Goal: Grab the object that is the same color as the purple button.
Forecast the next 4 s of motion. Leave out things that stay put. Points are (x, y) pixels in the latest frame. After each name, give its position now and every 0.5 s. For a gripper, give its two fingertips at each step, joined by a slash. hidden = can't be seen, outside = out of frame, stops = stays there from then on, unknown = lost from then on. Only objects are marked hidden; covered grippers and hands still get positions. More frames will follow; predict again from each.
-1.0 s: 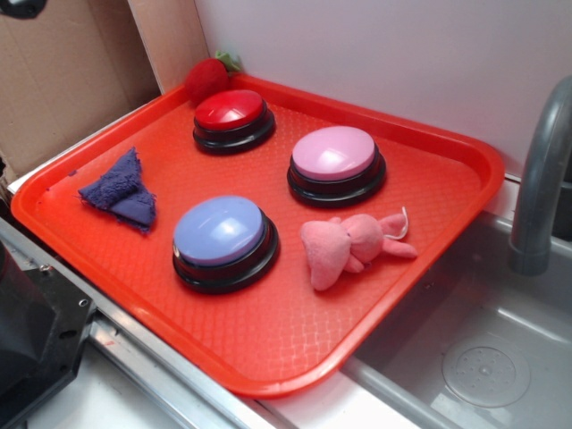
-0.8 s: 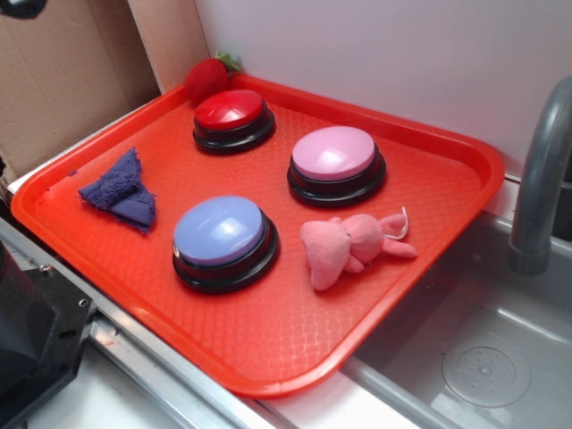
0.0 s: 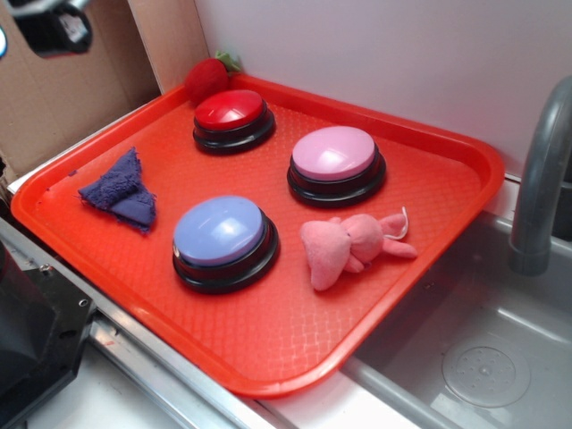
dark purple cloth: (122, 192) (122, 192) (122, 192) (123, 192) (124, 194) (124, 193) (114, 179) (102, 158) (109, 120)
robot's right gripper: outside/(68, 52) (41, 120)/(113, 100) (77, 170)/(140, 142) (89, 206)/(148, 179) (100, 217)/(156, 188) (109, 210)/(148, 190) (99, 173)/(125, 160) (93, 141)/(119, 134) (105, 118)/(126, 120)

